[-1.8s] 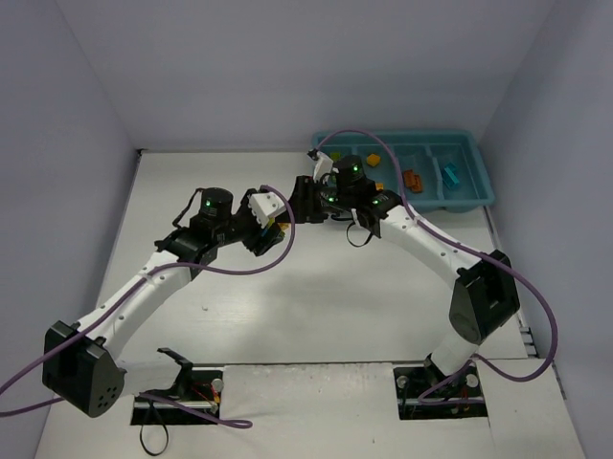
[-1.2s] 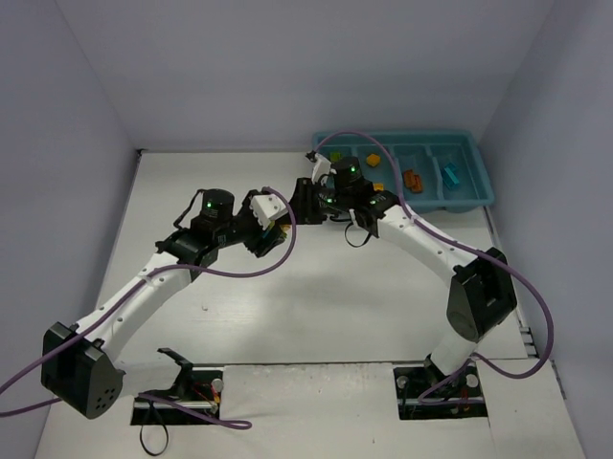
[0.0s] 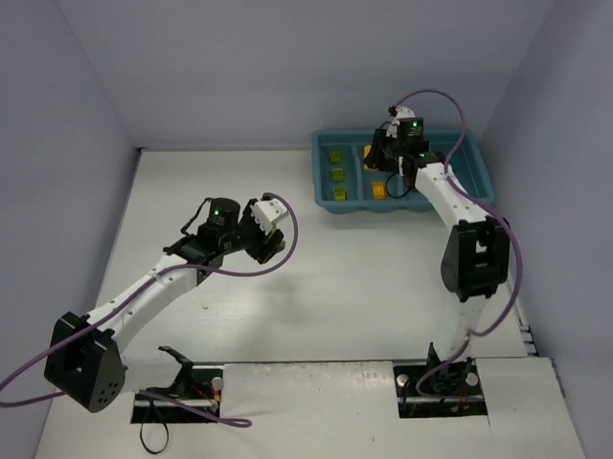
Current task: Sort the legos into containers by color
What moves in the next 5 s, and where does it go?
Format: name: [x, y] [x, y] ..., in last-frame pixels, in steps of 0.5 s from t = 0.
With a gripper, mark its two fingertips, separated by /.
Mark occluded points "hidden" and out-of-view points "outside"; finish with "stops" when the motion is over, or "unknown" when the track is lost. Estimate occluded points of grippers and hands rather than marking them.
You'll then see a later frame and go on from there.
yellow-orange lego brick: [370, 158] [372, 173] [372, 173] [372, 173] [372, 173] [372, 173] hidden hidden hidden hidden hidden
long lime green lego brick: [276, 238] [278, 229] [284, 229] [283, 225] [284, 222] [289, 216] [297, 211] [295, 214] [293, 216] [307, 200] [327, 175]
small teal lego brick: hidden [269, 231] [274, 232] [274, 228] [276, 224] [281, 219] [288, 215] [286, 217] [283, 218] [281, 224] [279, 232]
robot's left gripper: [270, 230]/[281, 245] [274, 222]/[286, 236] [278, 221]/[288, 236] [277, 213]/[287, 229] [278, 214]/[287, 231] [263, 210]/[281, 235] [268, 215]/[280, 232] [272, 204]/[286, 226] [280, 204]/[293, 226] [288, 216]/[292, 223] [280, 228]/[284, 235]
robot's right gripper: [366, 162]/[373, 163] [371, 162]/[386, 165] [319, 176]/[333, 177] [279, 226]/[291, 224] [280, 229]/[284, 228] [292, 218]/[296, 217] [296, 217]/[300, 216] [295, 219]/[298, 218] [293, 221]/[296, 220] [294, 220]/[297, 220] [325, 183]/[331, 183]

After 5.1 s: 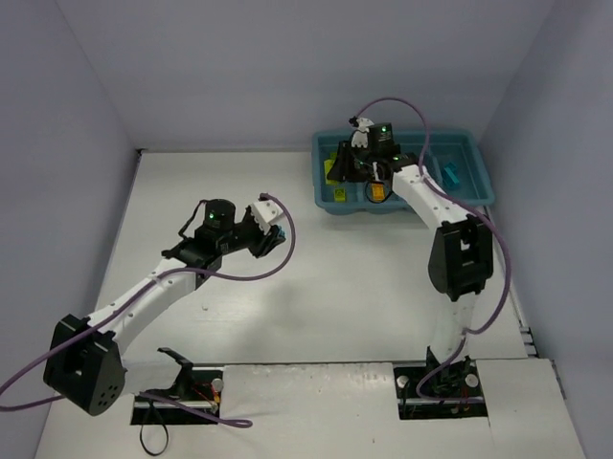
small teal lego brick: [279, 233] [275, 231] [280, 225] [286, 221] [289, 223] hidden [383, 181] [460, 173] stops
robot's left gripper: [279, 229]/[283, 236] [275, 229]/[279, 235] [280, 226]/[284, 232] [287, 217]/[291, 224] [290, 220]/[294, 227] [285, 211]/[297, 231] [248, 209]/[276, 223] [229, 242]/[260, 246] [223, 249]/[254, 252] [189, 239]/[226, 236] [157, 240]/[197, 233]
robot's right gripper: [327, 177]/[333, 177] [325, 166]/[343, 167] [312, 177]/[325, 173] [283, 218]/[296, 214] [278, 222]/[287, 218] [281, 222]/[286, 221] [400, 162]/[408, 164] [456, 152]/[463, 155] [449, 134]/[476, 146] [465, 137]/[503, 150] [452, 203]/[491, 212]

